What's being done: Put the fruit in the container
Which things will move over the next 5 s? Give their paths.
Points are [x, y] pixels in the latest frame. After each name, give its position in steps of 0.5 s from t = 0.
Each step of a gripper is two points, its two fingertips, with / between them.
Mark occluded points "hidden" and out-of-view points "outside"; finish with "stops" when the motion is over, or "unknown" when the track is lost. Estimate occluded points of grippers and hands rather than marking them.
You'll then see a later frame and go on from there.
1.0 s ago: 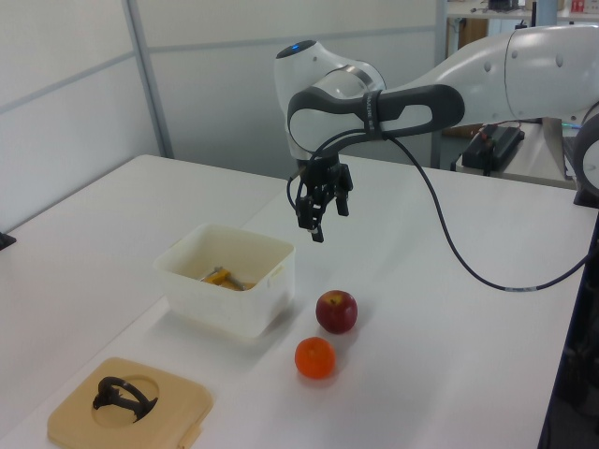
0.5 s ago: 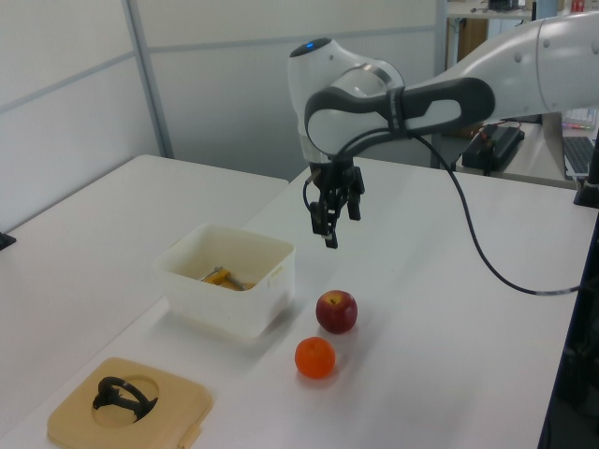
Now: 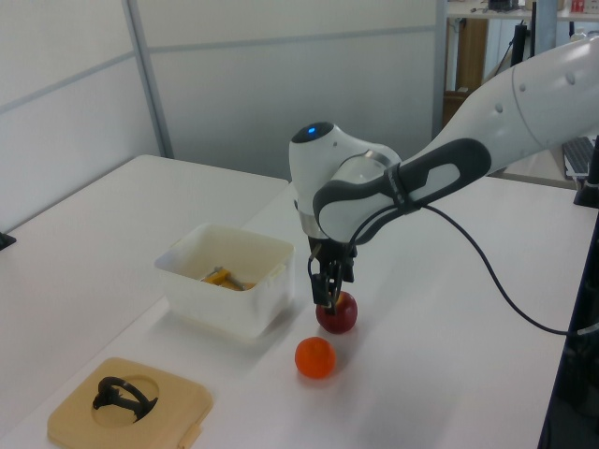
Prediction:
red apple: [337, 311] [337, 311] [332, 301] [308, 275] [268, 245] [260, 272] [261, 281] stops
orange: [314, 357] [314, 357] [314, 357] [314, 357] [314, 357] [314, 357] [314, 357] [314, 357] [305, 347] [274, 294] [250, 253]
gripper: [348, 281]/[331, 311] [348, 291]/[334, 323] [342, 296]/[331, 325] [313, 249]/[295, 274] [274, 227]/[250, 246] [282, 237]/[256, 259] [312, 297]/[292, 328] [324, 332]/[309, 368] [323, 344]/[313, 375] [286, 279]/[270, 305] [264, 246]/[243, 266]

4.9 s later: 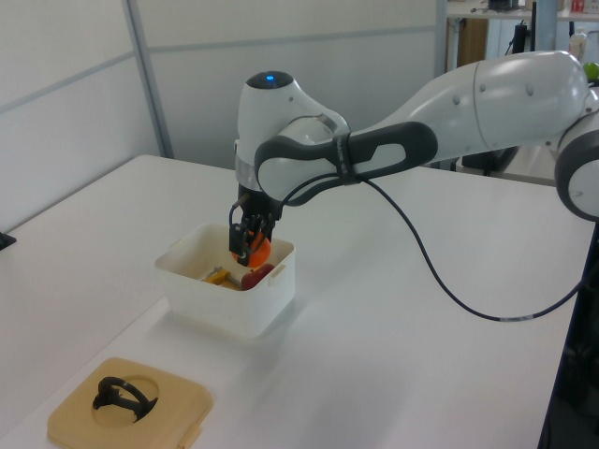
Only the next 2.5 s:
orange: [251, 249] [245, 270] hidden hidden hidden hidden
gripper: [265, 243]/[245, 263] [267, 250]/[242, 274] [301, 225]/[275, 248] [317, 218]/[291, 241] stops

